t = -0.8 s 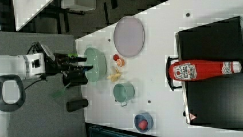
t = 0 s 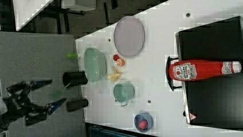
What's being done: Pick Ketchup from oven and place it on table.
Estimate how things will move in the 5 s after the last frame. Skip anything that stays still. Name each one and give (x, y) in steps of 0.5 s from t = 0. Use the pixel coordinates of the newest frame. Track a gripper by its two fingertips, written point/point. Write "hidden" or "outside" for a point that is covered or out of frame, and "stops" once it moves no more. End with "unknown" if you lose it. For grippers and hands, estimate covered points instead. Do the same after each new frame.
red plush ketchup bottle: (203, 70) (203, 70) (203, 69) (204, 67) (205, 66) (209, 66) (179, 60) (137, 52) (104, 49) (120, 65) (138, 71)
black two-finger gripper: (52, 81)/(66, 99) (125, 67)/(136, 90) (157, 61)/(166, 84) (174, 57)/(181, 81) (187, 56)/(192, 78) (189, 58)/(193, 78) (166, 58)/(169, 73) (132, 57)/(135, 65) (106, 59)/(109, 62) (120, 72)/(123, 75) (138, 76)/(141, 81)

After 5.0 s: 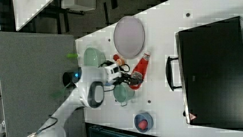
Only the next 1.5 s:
red plush ketchup bottle: (140, 72) (146, 72) (152, 72) (152, 72)
black two-finger gripper: (139, 77)/(143, 81) (136, 74)/(143, 81) (129, 70)/(140, 79) (88, 59)/(100, 72)

